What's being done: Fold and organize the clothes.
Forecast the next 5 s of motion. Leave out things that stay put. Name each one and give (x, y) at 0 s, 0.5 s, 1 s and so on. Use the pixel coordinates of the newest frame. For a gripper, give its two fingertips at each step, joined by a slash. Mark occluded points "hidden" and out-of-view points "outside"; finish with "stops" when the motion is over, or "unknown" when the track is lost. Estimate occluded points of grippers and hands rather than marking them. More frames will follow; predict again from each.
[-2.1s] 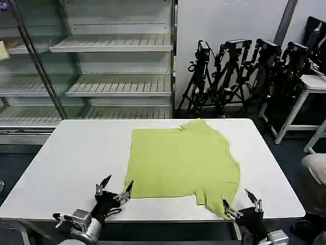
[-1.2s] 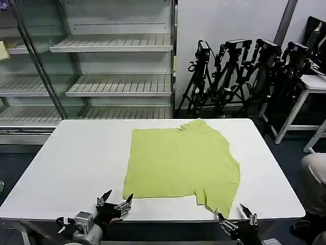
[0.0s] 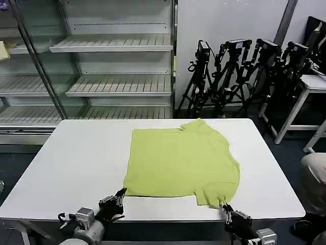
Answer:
lime green T-shirt: (185, 163) (186, 160) (184, 154) (183, 150) (183, 150) (183, 150) (183, 150) (182, 150) (182, 152) (177, 161) (173, 173)
robot's left gripper: (125, 187)/(126, 187) (128, 168)/(129, 168) (132, 157)/(132, 157) (132, 156)/(132, 156) (125, 153)/(139, 155) (122, 154)/(137, 156) (124, 162)/(140, 164) (131, 167)/(131, 167) (130, 168)/(131, 168) (121, 180)/(121, 180) (104, 190)/(122, 195)
robot's right gripper: (226, 193)/(226, 193) (224, 170)/(224, 170) (224, 153)/(224, 153) (223, 147)/(223, 147) (214, 146)/(230, 143) (218, 150)/(235, 147) (226, 164)/(243, 161) (235, 167)/(235, 167) (235, 169)/(235, 169) (234, 182)/(234, 182) (226, 199)/(246, 195)

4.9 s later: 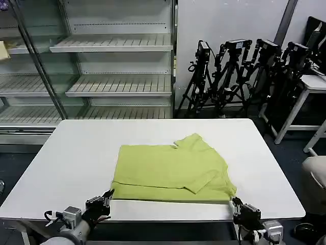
lime green T-shirt: (173, 171) (172, 177) (172, 177) (172, 177) (172, 177) (171, 176) (169, 174) (168, 173) (168, 174) (167, 178) (167, 181)
robot's left gripper: (110, 190)/(117, 191) (98, 181)/(117, 185) (106, 157)/(123, 161) (111, 146)/(126, 149) (113, 146)/(127, 148) (120, 148)/(120, 148) (121, 149)/(121, 149) (119, 145)/(119, 145) (119, 149)/(119, 149) (119, 157)/(119, 157) (121, 164)/(122, 164)
robot's right gripper: (232, 196)/(238, 195) (227, 186)/(247, 182) (210, 147)/(227, 144) (198, 132)/(214, 131) (194, 133)/(209, 132) (199, 134)/(199, 134) (197, 134)/(197, 134) (197, 131)/(197, 131) (202, 136)/(202, 136) (206, 148)/(206, 148) (208, 155)/(208, 155)

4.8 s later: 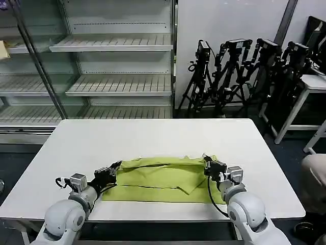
lime green T-shirt: (167, 181) (167, 182) (167, 182) (167, 182) (167, 182) (167, 182) (167, 182) (166, 182) (133, 179) (129, 179) (137, 179)
robot's left gripper: (120, 162)/(121, 162) (121, 165)/(121, 165) (118, 166)/(118, 166) (108, 167)/(124, 170) (107, 168)/(124, 170) (104, 174)/(122, 172) (116, 176)/(116, 176) (117, 177)/(118, 177) (88, 166)/(88, 166) (81, 153)/(81, 153) (121, 156)/(122, 156)
robot's right gripper: (207, 154)/(207, 154) (209, 157)/(209, 157) (210, 159)/(210, 159) (202, 163)/(218, 160) (210, 161)/(227, 158) (220, 166)/(237, 163) (223, 169)/(240, 166) (223, 171)/(240, 168) (221, 171)/(238, 168) (219, 167)/(237, 163) (223, 164)/(242, 161)

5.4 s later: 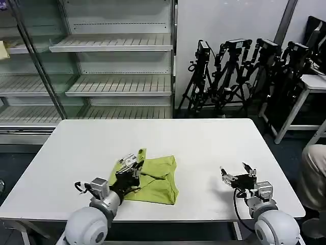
lime green T-shirt: (143, 180) (146, 180) (147, 180) (147, 180) (147, 180) (147, 180) (147, 180) (147, 180) (148, 180) (116, 178) (106, 178)
robot's left gripper: (141, 161)/(141, 162) (150, 162)/(151, 162) (156, 161)/(156, 161) (152, 159)/(170, 162) (151, 150)/(169, 153) (116, 162)/(134, 163) (114, 172)/(131, 171) (125, 174)/(126, 174) (128, 175)/(129, 175) (110, 167)/(111, 167) (49, 147)/(50, 147)
robot's right gripper: (225, 164)/(243, 160) (226, 164)/(244, 160) (227, 164)/(245, 161) (228, 165)/(246, 161) (228, 163)/(247, 160) (226, 160)/(245, 156) (226, 160)/(244, 157) (221, 160)/(239, 157) (223, 160)/(242, 157) (223, 158)/(242, 155) (218, 158)/(236, 155)

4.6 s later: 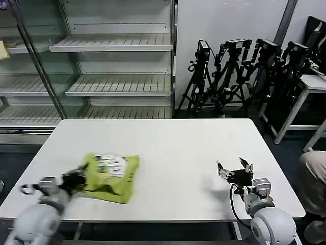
lime green T-shirt: (107, 178) (105, 178) (109, 179) (130, 180) (130, 181) (132, 181) (141, 180) (154, 182) (160, 185) stops
robot's left gripper: (97, 165)/(98, 165) (54, 144)/(55, 144) (124, 165)/(125, 165) (156, 169)/(156, 170) (152, 162)/(153, 162) (146, 162)/(147, 162) (165, 165)/(165, 165) (170, 160)/(188, 168) (154, 149)/(172, 157) (104, 146)/(123, 151) (90, 145)/(111, 150)
robot's right gripper: (222, 158)/(241, 155) (218, 158)/(236, 155) (220, 159)/(238, 155) (225, 155)/(243, 151) (226, 155)/(245, 151) (225, 155)/(244, 152) (230, 152)/(250, 149) (234, 151)/(253, 148) (231, 146)/(251, 142) (217, 142)/(236, 138) (218, 143)/(237, 139)

